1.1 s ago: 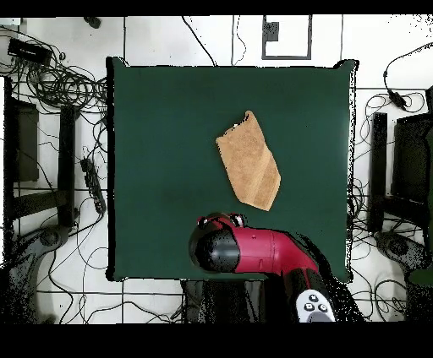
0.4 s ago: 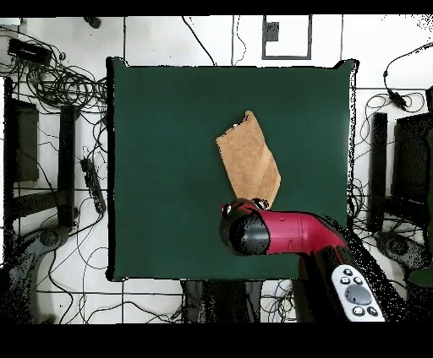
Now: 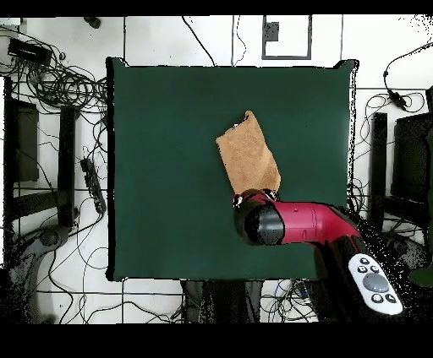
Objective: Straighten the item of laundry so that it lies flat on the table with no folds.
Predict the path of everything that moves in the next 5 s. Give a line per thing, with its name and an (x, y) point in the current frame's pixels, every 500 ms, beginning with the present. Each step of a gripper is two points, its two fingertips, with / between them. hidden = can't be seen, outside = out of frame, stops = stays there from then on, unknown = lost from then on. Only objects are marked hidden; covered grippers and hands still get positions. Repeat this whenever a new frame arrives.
red robot arm's gripper: (247, 204)/(263, 201) (250, 198)/(267, 195) (252, 197)/(268, 193) (254, 198)/(269, 195) (254, 200)/(269, 197) (254, 203)/(269, 200) (254, 205)/(269, 202) (254, 205)/(269, 202) stops

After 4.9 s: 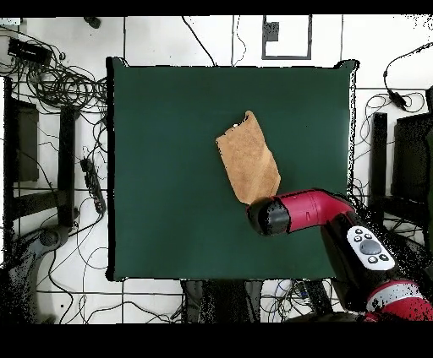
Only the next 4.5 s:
orange-tan towel: (249, 162) (250, 162) (250, 161) (251, 160) (253, 158) (255, 158) (258, 162) (269, 179) (278, 188) (303, 204)
red robot arm's gripper: (255, 208)/(269, 204) (261, 206)/(265, 204) (262, 204)/(266, 203) (267, 203)/(270, 201) (278, 201)/(281, 199) (283, 201)/(286, 200) (287, 205)/(291, 203) (299, 218)/(303, 217) (306, 229)/(311, 227) (336, 241)/(340, 239)

